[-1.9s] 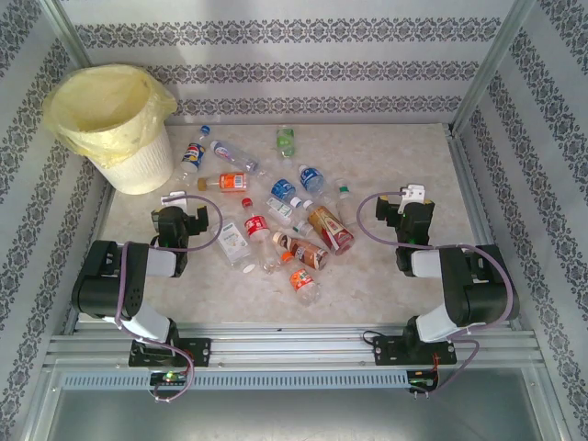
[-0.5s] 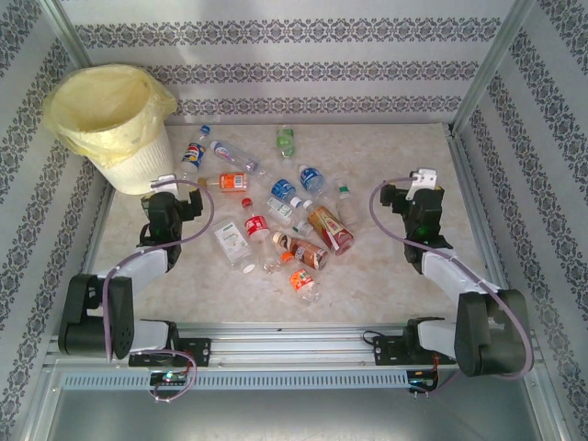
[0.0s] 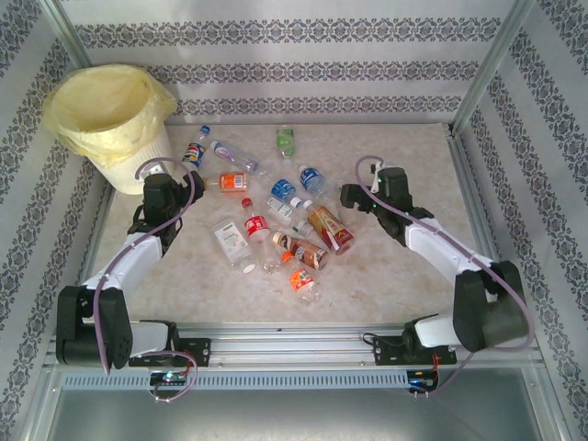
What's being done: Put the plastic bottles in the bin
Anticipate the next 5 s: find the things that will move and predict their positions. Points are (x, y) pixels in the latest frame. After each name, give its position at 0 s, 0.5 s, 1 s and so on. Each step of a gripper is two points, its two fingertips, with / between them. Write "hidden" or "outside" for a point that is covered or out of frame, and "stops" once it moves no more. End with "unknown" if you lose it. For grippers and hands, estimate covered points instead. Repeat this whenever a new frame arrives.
clear bottle with green neck band: (346, 204) (346, 204) (351, 207) (362, 194) (347, 167) (315, 169) (305, 169) (297, 167) (271, 157) hidden hidden
robot's left gripper: (165, 192)/(193, 177) (179, 189)/(204, 173) (190, 188)/(215, 174) (226, 171)/(249, 159) (280, 159)/(300, 151) (300, 150)/(319, 146) (304, 153)/(315, 150) (300, 150)/(311, 148) (246, 123)/(260, 121) (134, 58)/(151, 53) (90, 61)/(105, 54)
robot's right gripper: (347, 190)/(377, 194) (337, 202)/(365, 204) (344, 213)/(369, 215) (361, 200)/(379, 202) (338, 181)/(355, 180) (313, 190)/(328, 185) (305, 190)/(319, 184) (303, 190)/(328, 178) (346, 168)/(378, 168) (348, 169)/(379, 171) (348, 171)/(379, 173)

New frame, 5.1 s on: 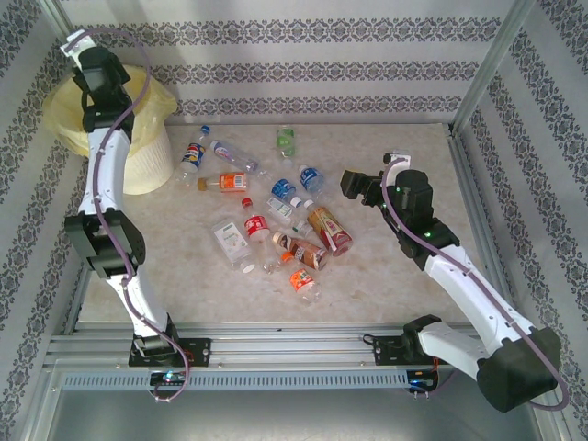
red and gold tea bottle: (328, 229) (328, 229) (328, 229) (328, 229) (328, 229) (327, 227) (325, 216) (323, 202) (321, 189) (316, 182) (308, 179)
white bin with yellow liner: (114, 129) (127, 131) stops
robot's left gripper: (84, 64)/(98, 56) (111, 81)/(122, 72) (125, 99)/(138, 84) (130, 99)/(149, 78) (152, 84)/(179, 64) (202, 128)/(230, 114) (202, 156)/(228, 140) (203, 164)/(229, 147) (238, 172)/(263, 158) (293, 183)/(313, 176) (306, 180)/(321, 174)
robot's right gripper: (348, 172)/(379, 174) (345, 174)/(376, 177) (344, 176)/(375, 179) (343, 195)/(373, 198) (329, 225)/(359, 223) (327, 236)/(357, 233) (325, 240)/(352, 236) (326, 231)/(348, 226) (320, 213)/(341, 210) (309, 206)/(327, 207) (300, 205)/(318, 205)

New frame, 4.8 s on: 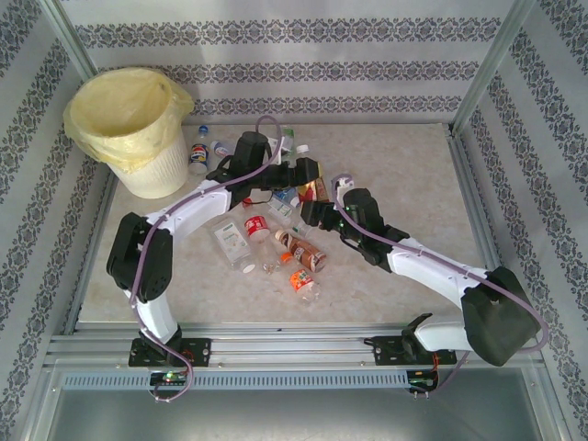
red and gold tea bottle: (311, 180) (305, 176) (293, 171) (281, 165) (247, 139) (198, 98) (155, 65) hidden hidden (101, 113) hidden
robot's left gripper: (301, 180)/(321, 173) (308, 177)/(321, 173) (305, 173)/(319, 169) (283, 166)/(299, 161) (252, 143)/(270, 138) (194, 94)/(217, 90) (127, 48)/(155, 45) (107, 64)/(132, 62) (93, 90)/(115, 88) (85, 101)/(111, 99) (84, 98)/(117, 95)
robot's right gripper: (304, 205)/(321, 206) (299, 203)/(316, 203) (293, 202)/(319, 198) (309, 190)/(338, 188) (318, 189)/(348, 189) (326, 187)/(357, 188) (331, 184)/(362, 187) (330, 189)/(361, 191) (326, 191)/(356, 192) (326, 193)/(357, 195) (330, 194)/(360, 196)

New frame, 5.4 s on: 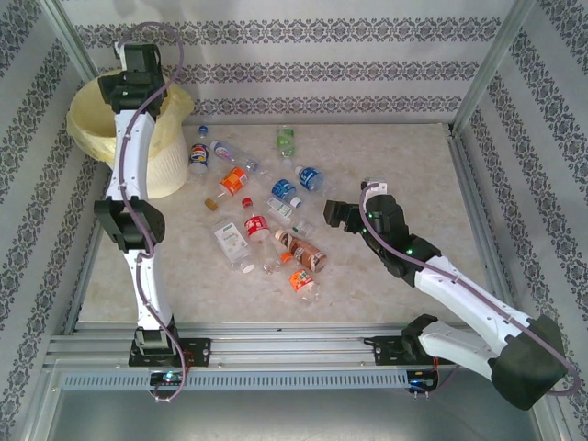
brown coffee bottle: (302, 251) (301, 251) (301, 251) (300, 246) (300, 240) (298, 236) (296, 233) (296, 232) (295, 231) (298, 226) (311, 211)
robot's left gripper: (109, 87)/(145, 82) (145, 78)/(180, 65) (211, 109)/(236, 94) (242, 140)/(266, 126) (238, 140)/(264, 128) (237, 141)/(263, 130) (241, 146)/(267, 134) (249, 150)/(272, 137) (244, 157)/(268, 144) (244, 157)/(268, 145) (255, 173)/(279, 162)
robot's right gripper: (331, 202)/(362, 204) (336, 219)/(367, 221) (318, 250)/(344, 242) (306, 255)/(328, 246) (310, 251)/(330, 243) (308, 256)/(330, 247) (309, 240)/(324, 233) (307, 237)/(327, 224) (302, 243)/(318, 227) (308, 243)/(320, 231) (319, 227)/(332, 219)

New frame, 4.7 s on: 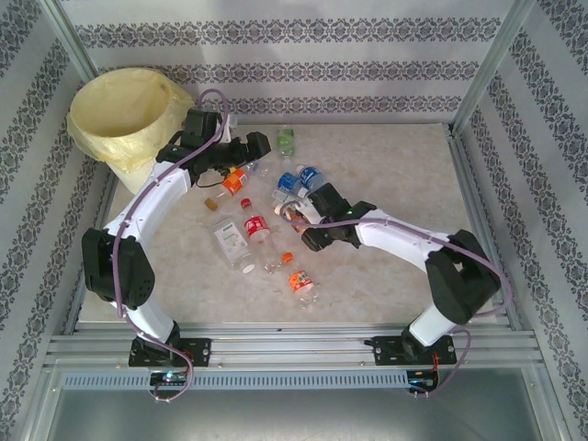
brown coffee bottle: (300, 223) (319, 202) (314, 196) (311, 192) (309, 189) (284, 163) (250, 134) (182, 89) (131, 92) (125, 110) hidden
robot's left gripper: (245, 161)/(269, 149) (270, 177)/(293, 169) (301, 180)/(321, 178) (310, 177)/(320, 176) (308, 175)/(317, 174) (290, 161)/(300, 160) (248, 117)/(261, 117) (169, 69)/(185, 67) (108, 70)/(125, 65) (101, 94)/(116, 88) (111, 119)/(132, 113)
robot's right gripper: (310, 238)/(323, 227) (321, 221)/(335, 215) (313, 213)/(325, 210) (307, 208)/(318, 206) (299, 211)/(321, 206) (318, 192)/(345, 185) (327, 187)/(356, 182) (323, 190)/(352, 183) (316, 192)/(345, 184) (312, 195)/(340, 187) (309, 197)/(338, 189)

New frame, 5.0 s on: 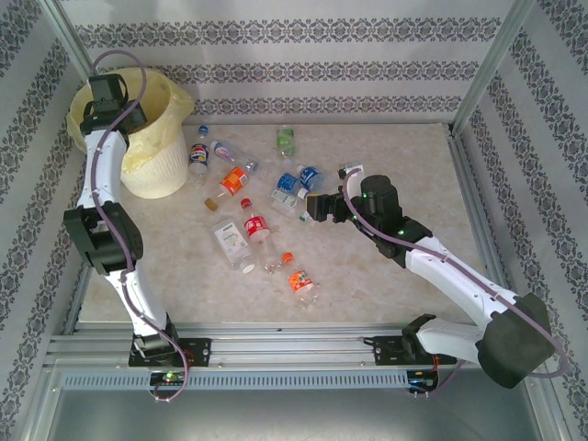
clear square bottle with white label: (234, 245) (234, 245) (234, 245) (234, 245) (234, 245) (234, 245) (233, 247) (231, 241) (229, 236) (228, 216) (229, 191)
robot's left gripper: (111, 120)/(132, 113) (111, 106)/(139, 94) (128, 95)/(162, 81) (170, 129)/(206, 114) (203, 216)/(232, 197) (214, 243)/(244, 229) (215, 249)/(244, 236) (213, 252)/(240, 243) (214, 242)/(239, 234) (213, 208)/(238, 199) (209, 166)/(234, 156)
robot's right gripper: (309, 197)/(338, 189) (310, 197)/(339, 189) (316, 198)/(347, 192) (328, 199)/(359, 196) (331, 198)/(363, 196) (330, 200)/(360, 197) (331, 201)/(362, 199) (331, 202)/(361, 199) (328, 204)/(359, 198) (316, 209)/(345, 198) (302, 207)/(331, 190)

